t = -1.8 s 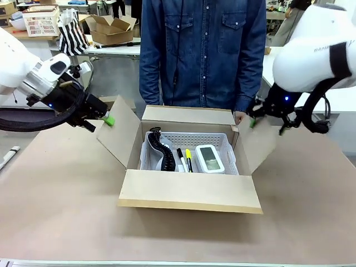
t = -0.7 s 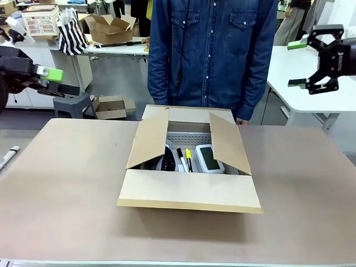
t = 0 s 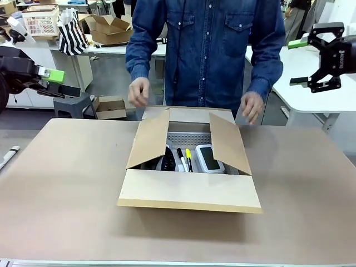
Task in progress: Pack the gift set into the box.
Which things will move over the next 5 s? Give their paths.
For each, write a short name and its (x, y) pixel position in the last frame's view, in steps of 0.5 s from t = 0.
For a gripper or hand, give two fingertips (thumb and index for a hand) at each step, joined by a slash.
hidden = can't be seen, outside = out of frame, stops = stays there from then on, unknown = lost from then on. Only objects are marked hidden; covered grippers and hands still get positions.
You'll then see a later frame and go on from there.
hand on the left: (146, 98)/(145, 104) (149, 109)/(150, 128) (121, 122)/(133, 138) (127, 132)/(134, 149) (142, 141)/(140, 160) (156, 150)/(145, 171) (163, 142)/(147, 160) (167, 129)/(149, 143) (170, 121)/(151, 133) stops
hand on the right: (244, 114)/(250, 120) (225, 125)/(224, 129) (219, 130)/(225, 133) (214, 128)/(223, 135) (208, 125)/(219, 135) (203, 121)/(215, 136) (208, 128)/(220, 143) (215, 139)/(228, 152) (218, 139)/(230, 150) (215, 125)/(226, 134) (215, 123)/(225, 131)

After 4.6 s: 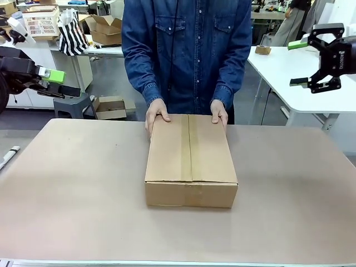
robot's left gripper: (64, 79)/(80, 92) (64, 79)/(80, 92) (64, 79)/(80, 92) (102, 88)/(106, 82) (153, 116)/(147, 95) (154, 117)/(148, 96) (166, 140)/(165, 120) (170, 153)/(169, 134) (168, 162)/(168, 142) stops
robot's right gripper: (289, 82)/(287, 48) (289, 82)/(287, 48) (289, 82)/(287, 48) (265, 79)/(263, 51) (218, 111)/(216, 115) (226, 120)/(225, 133) (213, 118)/(210, 139) (197, 149)/(198, 169) (199, 149)/(200, 169) stops

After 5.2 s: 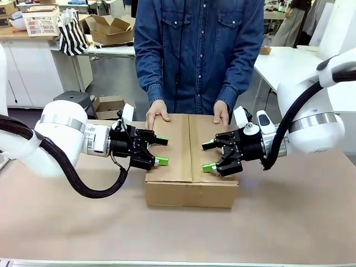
brown packing tape roll: (263, 50) (263, 50) (263, 50) (267, 54) (271, 58) (256, 62) (226, 73) (214, 77) (199, 83) (194, 102) (194, 109)
hand on the left: (169, 120)/(151, 132) (172, 107)/(164, 113) (222, 117)/(219, 123) (235, 102)/(231, 109) (248, 87)/(244, 94) (252, 63)/(254, 71) (226, 60)/(228, 65) (208, 64)/(210, 67) (193, 122)/(191, 129) (194, 184)/(189, 193) (192, 198)/(183, 212)
hand on the right: (216, 122)/(226, 129) (225, 108)/(222, 118) (256, 85)/(262, 87) (262, 72)/(268, 75) (267, 59)/(273, 62) (257, 54)/(262, 58) (229, 59)/(232, 72) (216, 63)/(222, 76) (199, 76)/(206, 85) (192, 99)/(202, 107) (192, 108)/(202, 114)

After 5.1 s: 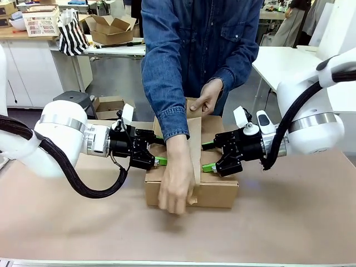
brown packing tape roll: (194, 110) (192, 110) (193, 112) (192, 101) (192, 98) (191, 105) (194, 112) (213, 110) (223, 123) hidden hidden
hand on the left: (191, 199)/(181, 214) (209, 190)/(198, 199) (209, 197)/(197, 205) (202, 136)/(196, 156) (191, 106)/(184, 112) (189, 112)/(185, 116) (189, 110)/(192, 118) (188, 110)/(189, 119) (191, 111)/(188, 118) outside outside
hand on the right: (192, 108)/(202, 114) (191, 107)/(200, 113) (189, 100)/(200, 110) (191, 101)/(200, 104) (191, 95)/(199, 101) (191, 106)/(197, 109) (195, 109)/(200, 114) (210, 103)/(215, 110) (221, 115)/(226, 121) (222, 121)/(226, 126) (222, 121)/(227, 126)

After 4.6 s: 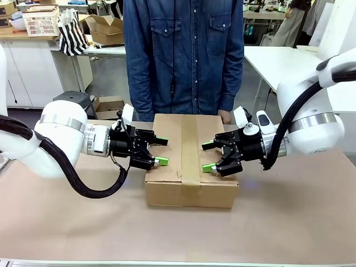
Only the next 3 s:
hand on the right: (222, 121)/(226, 126) (222, 121)/(228, 126) (223, 121)/(227, 126) outside outside (229, 123)/(234, 127) (229, 123)/(234, 127)
robot's left gripper: (168, 162)/(168, 142) (168, 162)/(168, 142) (168, 162)/(168, 142) (168, 162)/(168, 142) (164, 153)/(163, 139) (123, 125)/(128, 133) (88, 113)/(100, 127)
robot's right gripper: (201, 149)/(202, 169) (201, 149)/(202, 169) (201, 149)/(202, 169) (201, 149)/(202, 169) (210, 131)/(206, 143) (250, 120)/(252, 110) (293, 122)/(307, 106)

